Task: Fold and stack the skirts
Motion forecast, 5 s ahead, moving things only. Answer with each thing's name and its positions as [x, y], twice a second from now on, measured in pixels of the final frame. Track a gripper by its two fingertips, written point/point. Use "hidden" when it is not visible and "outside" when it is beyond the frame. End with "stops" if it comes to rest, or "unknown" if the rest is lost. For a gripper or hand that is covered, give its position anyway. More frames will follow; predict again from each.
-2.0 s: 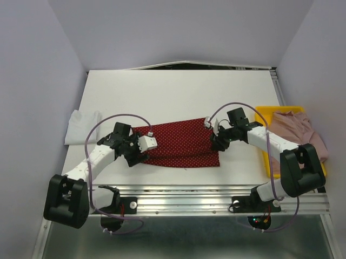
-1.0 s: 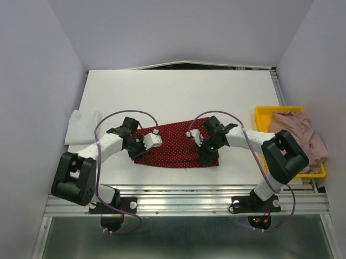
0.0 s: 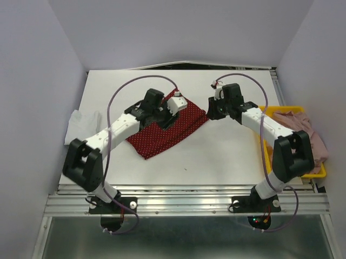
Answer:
robot's left gripper: [170, 118]/[174, 124] [191, 108]/[195, 113] [194, 110]/[199, 116] [196, 113]/[199, 116] [200, 116]/[200, 116] [204, 118]/[204, 118] [203, 118]/[205, 121] [189, 110]/[193, 114] [172, 124]/[175, 128] [188, 118]/[191, 121] [196, 125]/[199, 128]
robot's right gripper: [207, 115]/[210, 114] [205, 119]/[209, 121] [203, 118]/[207, 120] [203, 119]/[209, 122] [204, 120]/[204, 120] [204, 120]/[205, 120] [210, 123]/[216, 126] [203, 116]/[211, 124] [195, 112]/[204, 121] stops

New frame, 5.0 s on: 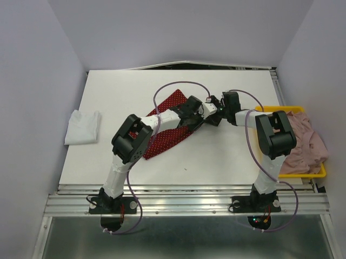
red polka-dot skirt: [167, 125] [170, 120] [174, 118] [177, 120] [179, 121] [178, 121] [177, 118] stops
robot's left gripper: [196, 125]/[199, 128] [191, 125]/[195, 130] [140, 116]/[145, 120] [147, 140]/[150, 142] [156, 142]/[160, 149] [151, 127]/[159, 141] [164, 139]/[166, 156] [173, 137]/[174, 152] [175, 132]/[177, 148] [173, 136]/[175, 147] [173, 146]/[173, 146]
robot's right gripper: [197, 113]/[205, 121] [204, 115]/[204, 115] [197, 99]/[208, 100] [200, 122]/[212, 126] [198, 141]/[205, 146] [191, 150]/[194, 151] [191, 143]/[191, 143] [191, 142]/[191, 142] [191, 140]/[191, 140] [192, 138]/[192, 138] [195, 136]/[198, 140]

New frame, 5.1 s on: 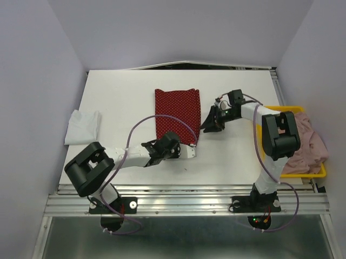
red polka-dot skirt: [177, 117] [178, 131] [178, 140] [178, 145] [178, 147] [178, 147] [178, 146] [178, 146] [179, 145] stops
robot's left gripper: [172, 147]/[172, 147] [172, 160]/[172, 160] [170, 169]/[170, 169] [177, 150]/[177, 150] [171, 139]/[171, 140] [170, 125]/[172, 134] [157, 116]/[166, 128] [164, 140]/[168, 143] [159, 120]/[168, 124] [131, 103]/[146, 106] [120, 119]/[134, 116]
robot's right gripper: [200, 128]/[203, 131] [189, 104]/[194, 106] [179, 106]/[184, 103] [176, 129]/[177, 129] [177, 135]/[177, 135] [177, 135]/[177, 135] [189, 105]/[194, 102] [181, 137]/[184, 134] [186, 136]/[192, 134] [155, 114]/[163, 109] [152, 134]/[160, 128]

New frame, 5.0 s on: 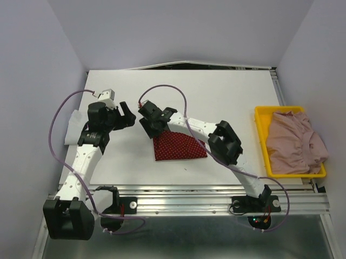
red polka-dot skirt: [179, 142] [179, 141] [179, 139] [176, 136] [177, 134] [171, 132] [144, 128] [117, 124] [108, 122] [98, 120] [94, 124]
robot's left gripper: [120, 119]/[134, 116] [126, 132]/[139, 128] [140, 139]/[150, 135] [152, 140]/[162, 136] [158, 138]/[166, 134] [159, 129]/[159, 129] [130, 121]/[131, 121] [104, 120]/[105, 120] [91, 111]/[91, 112] [82, 117]/[83, 117] [74, 124]/[76, 124]
robot's right gripper: [152, 134]/[160, 128] [156, 130]/[156, 130] [158, 125]/[158, 125] [156, 120]/[156, 120] [161, 115]/[161, 115] [158, 114]/[162, 113] [167, 100]/[184, 98] [172, 101]/[189, 98] [172, 103]/[189, 99] [172, 104]/[189, 100] [173, 107]/[190, 103]

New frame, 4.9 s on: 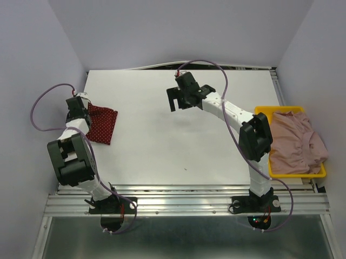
pink pleated skirt: [295, 144] [295, 144] [295, 144] [295, 144] [295, 144] [295, 144] [295, 144] [295, 144] [296, 140] [248, 106] [221, 132]
robot's left gripper: [76, 124]/[76, 124] [61, 120]/[73, 120] [65, 118]/[75, 119] [77, 127]/[90, 129] [118, 101]/[132, 110] [124, 107]/[137, 115] [122, 108]/[136, 116] [122, 108]/[135, 116] [123, 109]/[136, 117] [123, 102]/[137, 109] [126, 109]/[138, 115]
robot's right gripper: [173, 107]/[190, 103] [175, 108]/[191, 103] [183, 108]/[199, 103] [221, 104]/[237, 102] [284, 128]/[306, 126] [300, 146]/[315, 146] [297, 143]/[308, 144] [302, 139]/[307, 139] [306, 122]/[306, 122] [239, 77]/[239, 77] [180, 136]/[187, 130]

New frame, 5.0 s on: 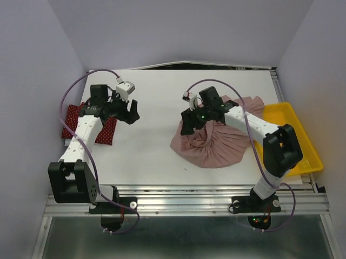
pink pleated skirt: [219, 134] [219, 134] [219, 134] [219, 134] [219, 133] [223, 121] stops
robot's left gripper: [128, 110]/[140, 117] [166, 124]/[173, 133] [173, 130]/[180, 136] [171, 129]/[179, 136] [172, 129]/[181, 137] [175, 118]/[181, 130] [183, 116]/[188, 128] [190, 114]/[194, 125] [195, 120]/[196, 126] [195, 118]/[198, 127] [192, 114]/[196, 120]
robot's right gripper: [181, 133]/[188, 127] [216, 104]/[222, 95] [212, 115]/[213, 104] [210, 120]/[209, 111] [209, 113]/[209, 113] [216, 92]/[216, 92] stops

